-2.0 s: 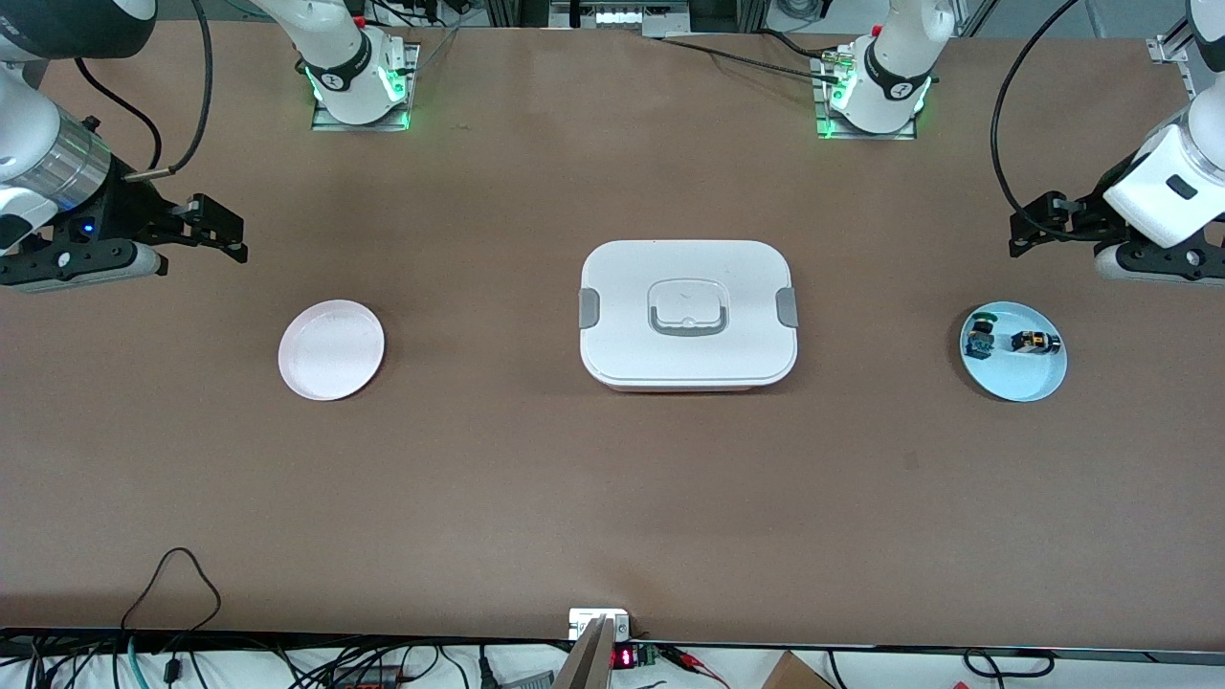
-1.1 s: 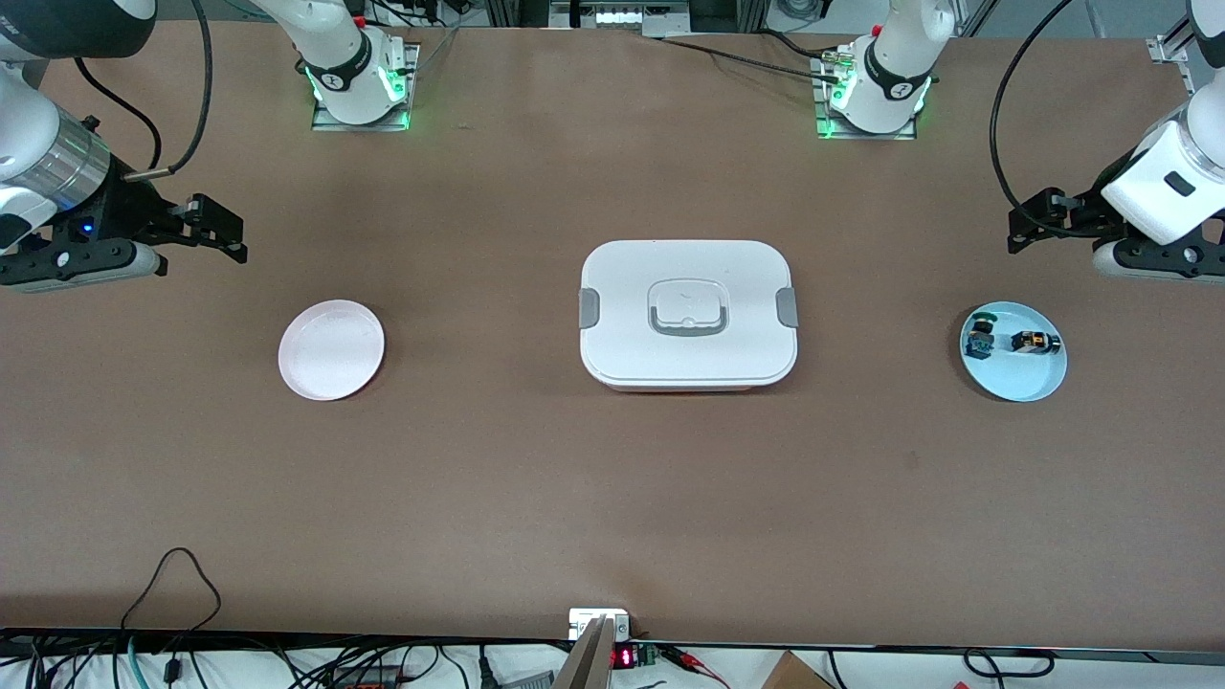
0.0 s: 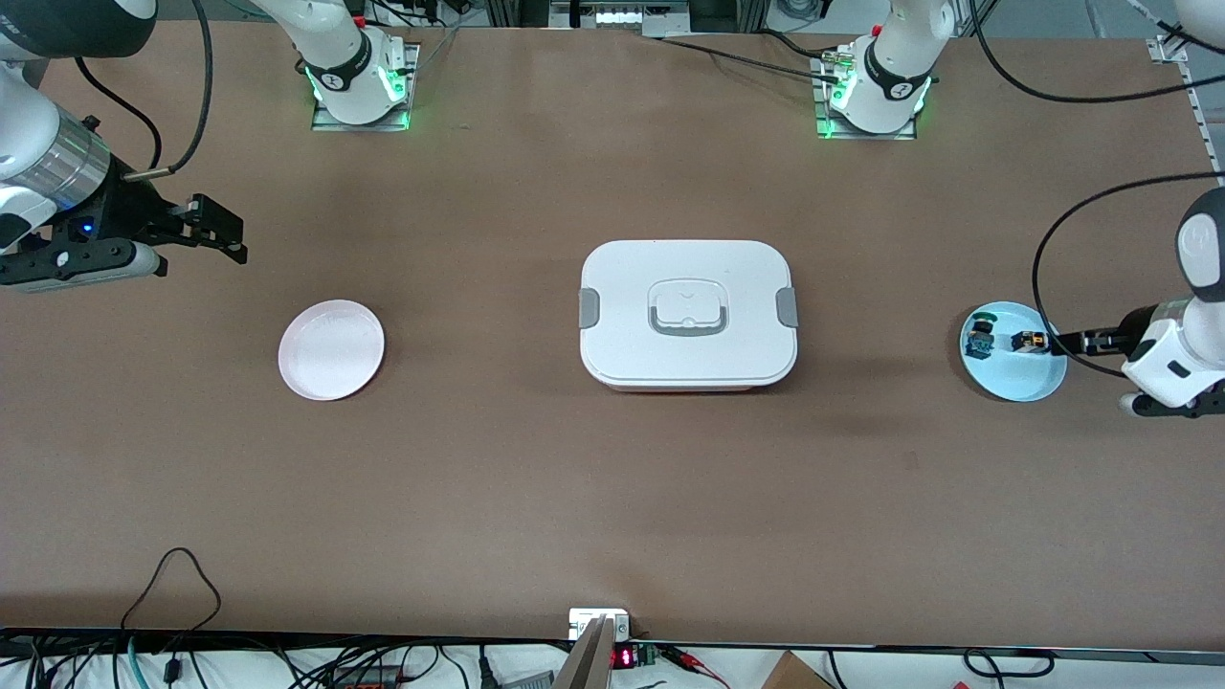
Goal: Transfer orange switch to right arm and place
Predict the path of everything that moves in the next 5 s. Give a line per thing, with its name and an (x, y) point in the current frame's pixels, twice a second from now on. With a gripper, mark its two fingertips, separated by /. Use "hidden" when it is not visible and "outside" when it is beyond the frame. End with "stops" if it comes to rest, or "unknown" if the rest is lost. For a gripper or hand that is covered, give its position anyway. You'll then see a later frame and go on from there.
robot's left gripper: (1054, 349)/(1119, 345) (1027, 368)/(1083, 370) (1019, 356)/(1073, 358) (1014, 351)/(1066, 352) (1010, 345)/(1061, 346) (1009, 342)/(1060, 343) (1012, 341)/(1062, 341) (1014, 344)/(1064, 344) (1019, 360)/(1069, 358) stops

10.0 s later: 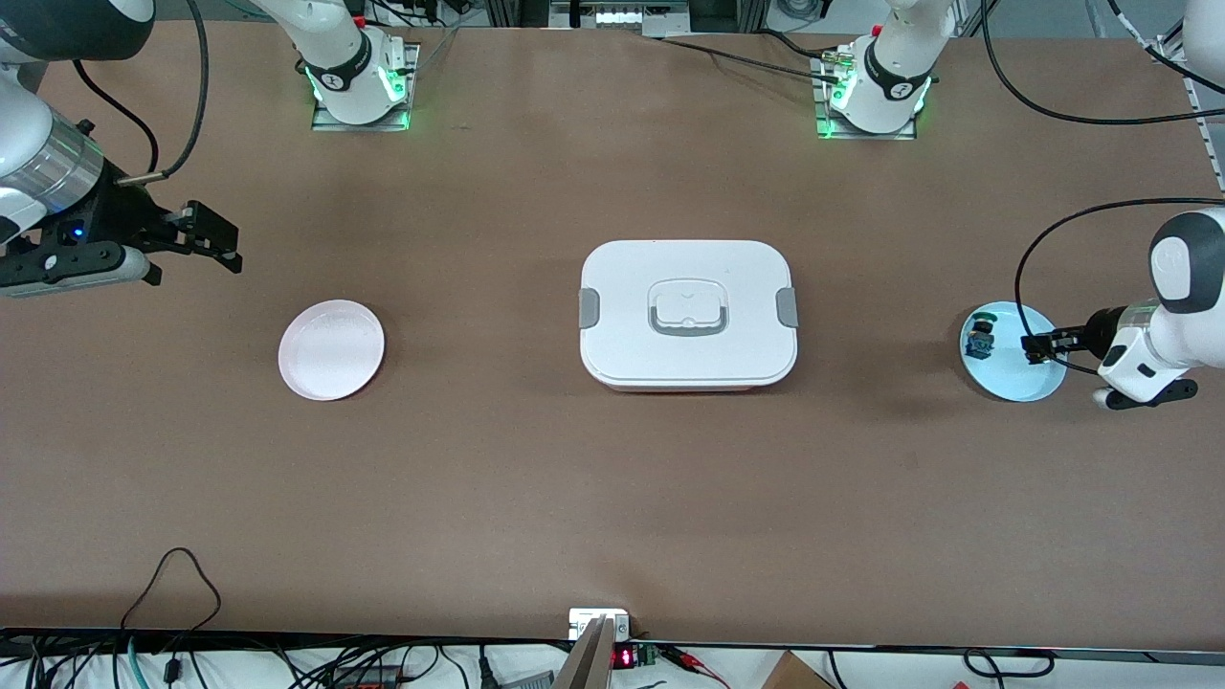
orange and black switch: (1035, 348) (941, 332) (825, 309) (692, 268) (623, 270) (594, 294) (588, 291) (588, 291) (589, 293) (582, 298) (529, 309)
robot's left gripper: (1025, 343)/(1063, 336) (930, 324)/(970, 330) (820, 287)/(839, 313) (684, 232)/(685, 277) (632, 249)/(621, 298) (595, 269)/(587, 320) (588, 265)/(579, 317) (587, 265)/(579, 317) (587, 266)/(579, 318) (593, 263)/(582, 326) (599, 256)/(587, 328)
robot's right gripper: (162, 279)/(235, 268) (195, 287)/(266, 271) (346, 292)/(379, 272) (455, 309)/(474, 289) (479, 292)/(487, 296) (534, 290)/(538, 310) (556, 287)/(564, 306) (583, 281)/(593, 294) (590, 287)/(595, 293) (585, 292)/(589, 298) (531, 305)/(537, 309)

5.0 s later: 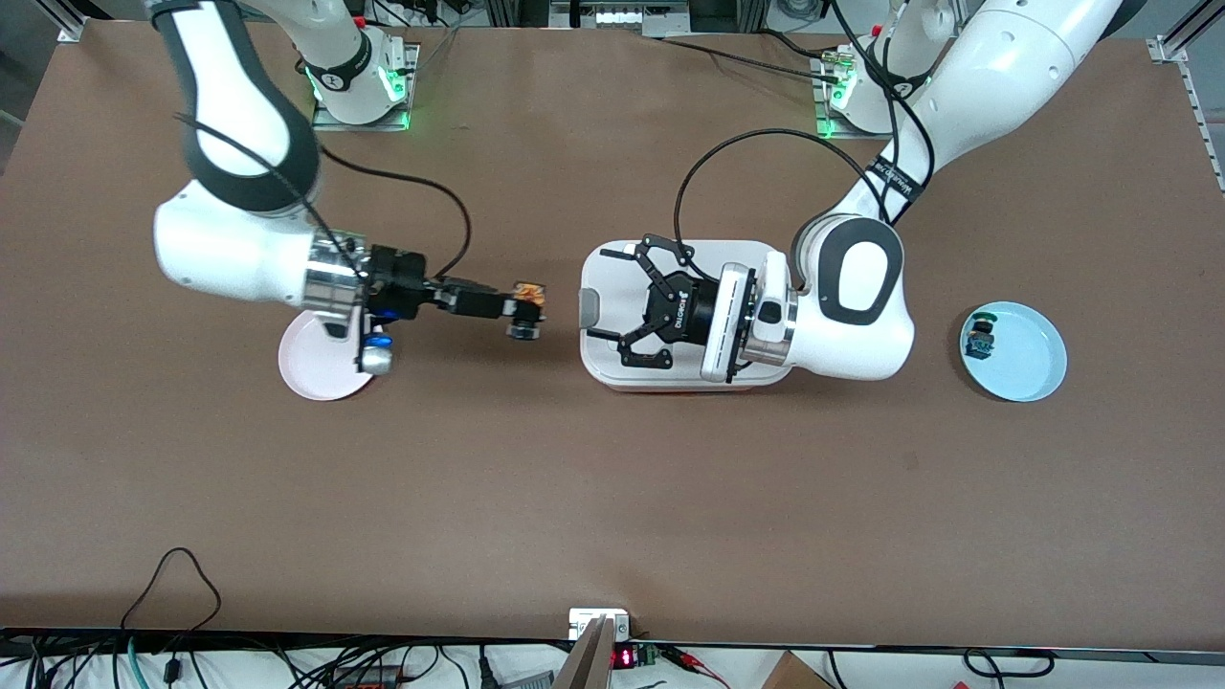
orange and black switch: (526, 310) (404, 315) (264, 305) (261, 315) (296, 327) (321, 339) (329, 348) stops
robot's left gripper: (600, 256)/(587, 328) (660, 237)/(651, 307) (750, 226)/(769, 281) (858, 253)/(920, 289) (983, 269)/(1062, 271) (984, 251)/(1059, 252) (989, 257)/(1064, 257) stops
robot's right gripper: (525, 306)/(531, 310) (397, 316)/(411, 315) (246, 301)/(270, 298) (234, 316)/(257, 313) (286, 336)/(306, 334) (310, 348)/(329, 347) (315, 353)/(338, 352) (277, 349)/(330, 347) (203, 296)/(269, 293) (142, 247)/(215, 243) (161, 251)/(230, 246)

